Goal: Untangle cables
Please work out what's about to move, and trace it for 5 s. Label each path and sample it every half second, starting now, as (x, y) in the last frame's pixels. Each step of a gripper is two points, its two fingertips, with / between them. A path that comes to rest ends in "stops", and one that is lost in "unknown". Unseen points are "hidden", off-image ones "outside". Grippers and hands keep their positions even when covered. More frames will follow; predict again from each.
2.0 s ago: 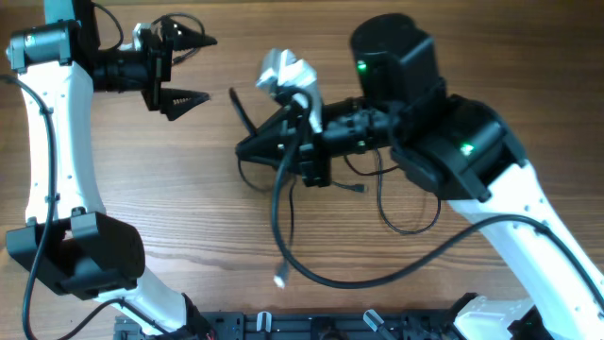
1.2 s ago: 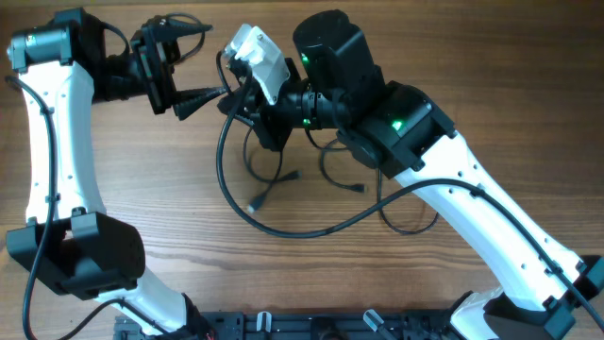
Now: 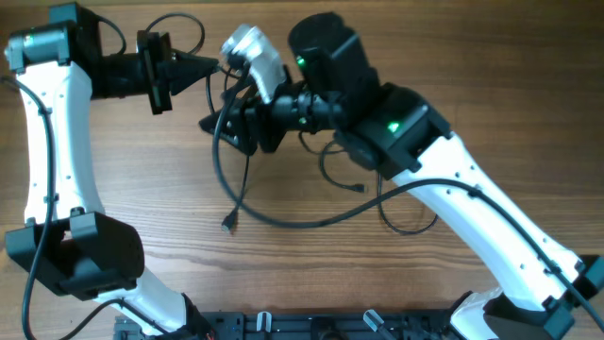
long black cable: (231, 132) (212, 141) (169, 158) (150, 160) (117, 168) (174, 141) (174, 143) (127, 153) (96, 164) (91, 171) (96, 171)
robot's left gripper: (217, 65)/(217, 64) (200, 94)/(200, 94) (110, 141)/(110, 141) (81, 122)/(81, 122) (18, 166)/(18, 166) (126, 88)/(126, 88) (141, 107)/(142, 107) (64, 139)/(64, 139) outside outside (50, 99)/(94, 85)
robot's right gripper: (203, 125)/(223, 98) (285, 99)/(336, 82) (320, 107)/(373, 99) (320, 112)/(373, 104) (320, 113)/(373, 105) (315, 111)/(368, 104) stops

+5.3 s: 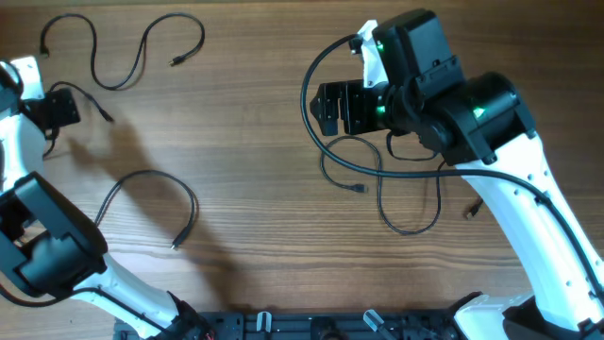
long black cable: (98, 172) (106, 183) (113, 195) (121, 206) (124, 193) (126, 193) (126, 193) (126, 193) (120, 180) (97, 151) (91, 140)
robot's left gripper: (24, 113)/(69, 105) (65, 114)/(65, 114) (97, 86)/(98, 86) (106, 162)/(122, 157) (116, 146)/(147, 126) (29, 227)/(40, 178) (45, 264)/(45, 223) (36, 256)/(59, 231) (38, 236)/(39, 236) outside outside/(0, 125)
robot's right gripper: (313, 107)/(366, 99) (305, 108)/(356, 105) (308, 116)/(358, 113) (308, 118)/(359, 112) (308, 119)/(358, 111) (308, 119)/(359, 112) (306, 116)/(357, 108) (304, 111)/(355, 103) (303, 108)/(353, 100) (303, 107)/(353, 101) (304, 109)/(355, 105)

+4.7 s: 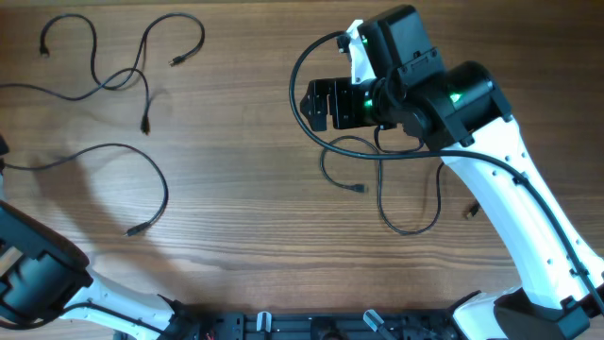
long black cable: (85, 137) (94, 142) (96, 144) (96, 144) (94, 157) (74, 172) (70, 163) (67, 158) (65, 154) (62, 151) (58, 153)
robot's left gripper: outside outside/(13, 118) (124, 77)/(153, 57) (152, 82)/(173, 73) (165, 133)/(174, 129) (128, 139)/(150, 126) (67, 153)/(86, 113) (74, 185)/(77, 151) (76, 184)/(77, 163) (60, 155)/(60, 154) (58, 162)/(71, 130)

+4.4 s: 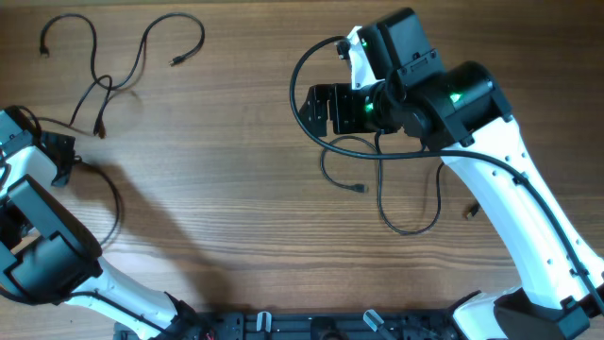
shorter black cable: (402, 183) (402, 183) (402, 183) (402, 183) (402, 183) (402, 183) (402, 183) (402, 183) (402, 183) (394, 178) (384, 174)
robot's left gripper: (63, 159)/(63, 158) (57, 167)/(70, 136) (81, 169)/(94, 122) (139, 237)/(158, 189) (165, 249)/(194, 209) (186, 224)/(222, 196) (199, 214)/(234, 183) (199, 200)/(233, 171) (199, 196)/(232, 167) stops
robot's right gripper: (302, 115)/(352, 112) (302, 116)/(352, 112) (299, 111)/(349, 107) (318, 112)/(368, 113) (381, 96)/(433, 110) (390, 86)/(442, 103) (382, 135)/(430, 148) (437, 161)/(477, 192) (406, 189)/(441, 221) (407, 212)/(427, 234) (416, 209)/(416, 209)

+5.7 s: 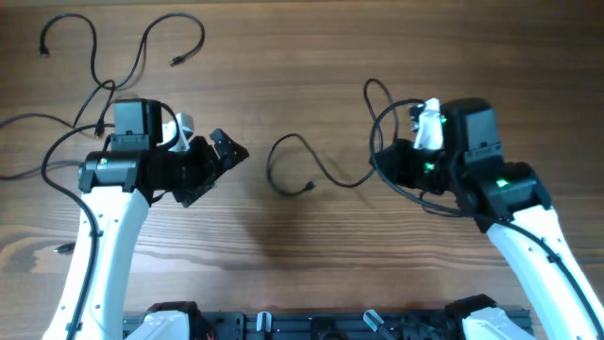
shorter black cable: (336, 144) (320, 144) (301, 148) (296, 151) (291, 149) (289, 144) (254, 135) (194, 149) (97, 196) (77, 247) (90, 258)
robot's left gripper: (214, 181)/(246, 153) (232, 164)/(253, 134) (264, 158)/(303, 163) (282, 141)/(321, 161) (304, 145)/(319, 155) (311, 149)/(319, 155) (306, 145)/(306, 145) (195, 100)/(196, 100) (53, 132)/(53, 132) outside (32, 243)/(32, 243)
robot's right gripper: (372, 160)/(373, 160) (331, 150)/(331, 150) (328, 144)/(328, 145) (324, 135)/(325, 136) (318, 136)/(318, 136) (309, 130)/(309, 130) (304, 131)/(325, 139) (301, 126)/(341, 142) (304, 131)/(345, 145) (307, 130)/(349, 143) (307, 129)/(349, 141)

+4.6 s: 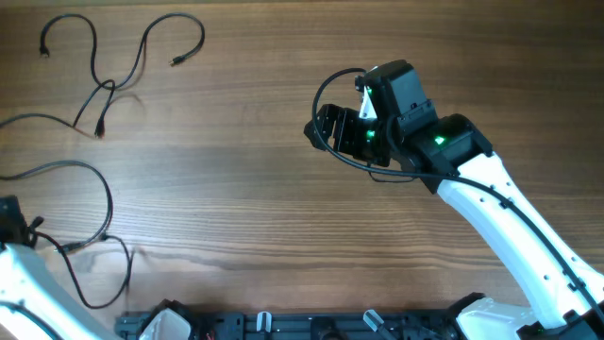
long black cable: (55, 159) (55, 159) (55, 159) (55, 159) (55, 159) (58, 147) (62, 135) stops
shorter black cable: (77, 257) (93, 258) (109, 259) (125, 260) (129, 265) (123, 246) (109, 224) (102, 230) (103, 240) (101, 236) (103, 242)
robot's left gripper: (6, 237)/(6, 237) (31, 240)/(31, 239) (55, 232)/(55, 232) (63, 252)/(63, 252) (83, 264)/(83, 264) (60, 232)/(60, 232) (66, 178)/(66, 178) (33, 192)/(33, 192) (50, 216)/(50, 216) (53, 234)/(55, 204) (46, 242)/(47, 209)

